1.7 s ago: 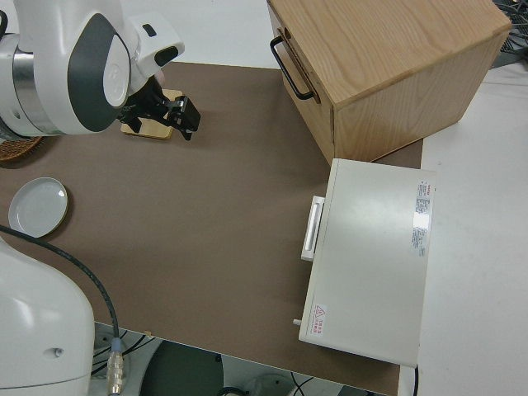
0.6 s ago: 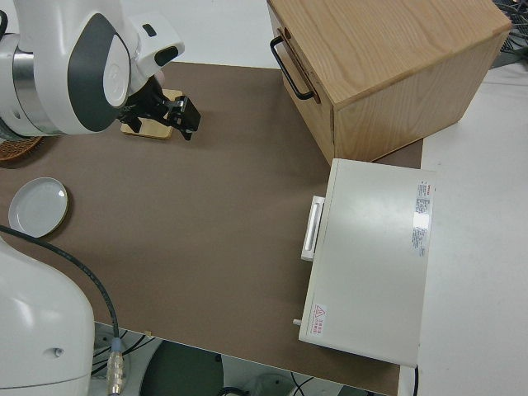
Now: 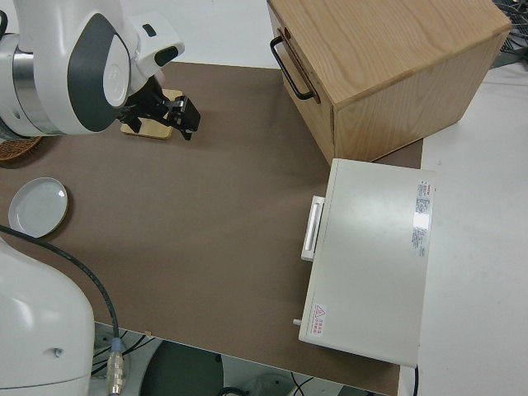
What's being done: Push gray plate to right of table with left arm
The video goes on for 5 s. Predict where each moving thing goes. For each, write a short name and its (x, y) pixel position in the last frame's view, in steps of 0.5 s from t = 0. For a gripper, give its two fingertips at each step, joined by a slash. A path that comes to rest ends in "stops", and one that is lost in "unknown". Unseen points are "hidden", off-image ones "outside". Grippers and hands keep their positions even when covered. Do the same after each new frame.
gray plate: (38, 208) (38, 208) (38, 208) (38, 208) (38, 208) (38, 208) (38, 208) (37, 210) (34, 218) (37, 218) (58, 223)
left gripper: outside outside outside outside outside (11, 204)/(1, 209) (13, 211)/(6, 214) (13, 216)/(10, 218) (11, 215)/(8, 217) (14, 216)/(11, 217) (32, 222)/(30, 223)

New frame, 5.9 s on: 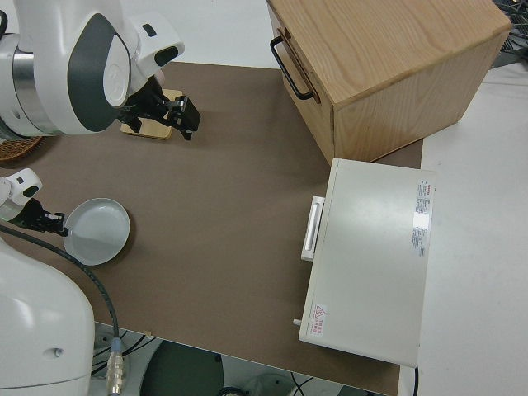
gray plate: (97, 232) (115, 233) (134, 235) (151, 237) (166, 244) (171, 246) stops
left gripper: (67, 233)/(64, 234) (85, 236)/(82, 238) (103, 239)/(100, 241) (120, 243)/(118, 245) (136, 251)/(134, 253) (146, 252)/(134, 256) (144, 243)/(121, 248) (126, 227)/(95, 230) (82, 205)/(52, 207) (37, 184)/(9, 184) outside

